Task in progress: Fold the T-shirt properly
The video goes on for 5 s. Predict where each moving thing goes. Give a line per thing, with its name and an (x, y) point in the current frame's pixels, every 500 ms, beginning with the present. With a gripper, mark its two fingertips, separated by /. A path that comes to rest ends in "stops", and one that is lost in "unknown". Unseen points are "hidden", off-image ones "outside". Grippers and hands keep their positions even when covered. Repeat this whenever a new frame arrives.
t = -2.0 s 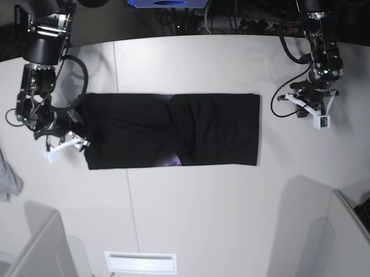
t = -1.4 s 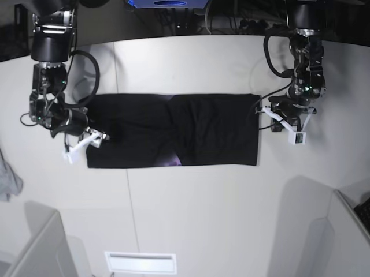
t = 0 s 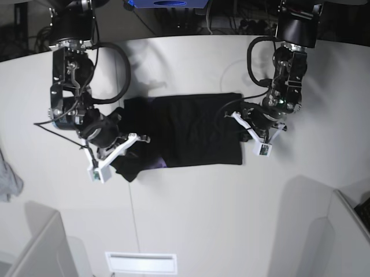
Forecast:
black T-shirt with orange and purple print: (180, 132) (191, 132) (197, 133) stops
robot's left gripper: (239, 136)/(239, 136) (242, 130)/(242, 130) (245, 126)/(245, 126) (246, 124)/(246, 124) (251, 122)/(251, 122) (281, 108)/(281, 108) (296, 104)/(296, 104) stops
robot's right gripper: (136, 158)/(134, 158) (187, 149)/(184, 149) (200, 147)/(197, 147) (203, 144)/(201, 145) (207, 145)/(204, 145) (218, 143)/(195, 146) (245, 134)/(224, 144) (267, 134)/(247, 148) (186, 182)/(186, 182) (158, 156)/(158, 156) (198, 144)/(198, 144)

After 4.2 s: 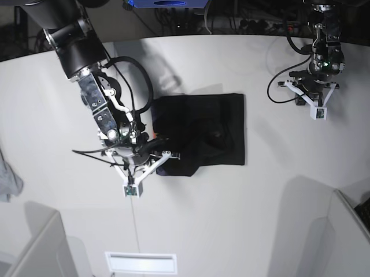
black T-shirt with orange and purple print: (198, 133) (198, 133) (198, 133) (198, 133) (198, 133) (198, 133) (198, 133) (195, 131) (202, 123) (188, 119) (174, 114)
robot's left gripper: (296, 104)/(296, 104) (296, 104)/(296, 104) (296, 104)/(296, 104) (305, 110)/(305, 110) (279, 129)/(273, 129) (260, 131)/(233, 132) (240, 135)/(216, 137) (223, 131)/(220, 131) (230, 133)/(226, 132) (214, 144)/(211, 140) (183, 138)/(182, 133)
robot's right gripper: (153, 174)/(153, 174) (170, 152)/(169, 152) (226, 147)/(226, 147) (213, 153)/(213, 153) (153, 143)/(153, 143) (130, 128)/(129, 128) (116, 119)/(116, 119) (99, 107)/(99, 106) (96, 101)/(96, 101) (93, 98)/(93, 98) (93, 98)/(93, 98)

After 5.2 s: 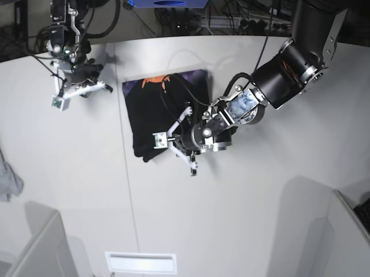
robot's left gripper: (173, 137)/(172, 132) (163, 136)/(164, 132) (162, 137)/(162, 132) (162, 156)/(164, 131) (152, 190)/(148, 162) (202, 157)/(202, 157) (233, 104)/(233, 104) (251, 58)/(251, 58) (255, 9)/(255, 9) outside outside
robot's right gripper: (84, 99)/(84, 99) (80, 93)/(80, 93) (80, 94)/(80, 93) (80, 93)/(80, 93) (88, 93)/(88, 93) (87, 96)/(87, 95) (77, 87)/(77, 87) (79, 47)/(79, 47) (82, 3)/(82, 3) outside outside

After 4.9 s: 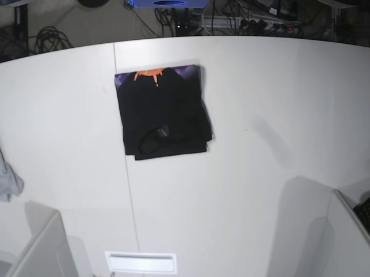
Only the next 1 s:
robot's left gripper: outside outside (248, 10)/(248, 10)
robot's right gripper: outside outside (128, 4)/(128, 4)

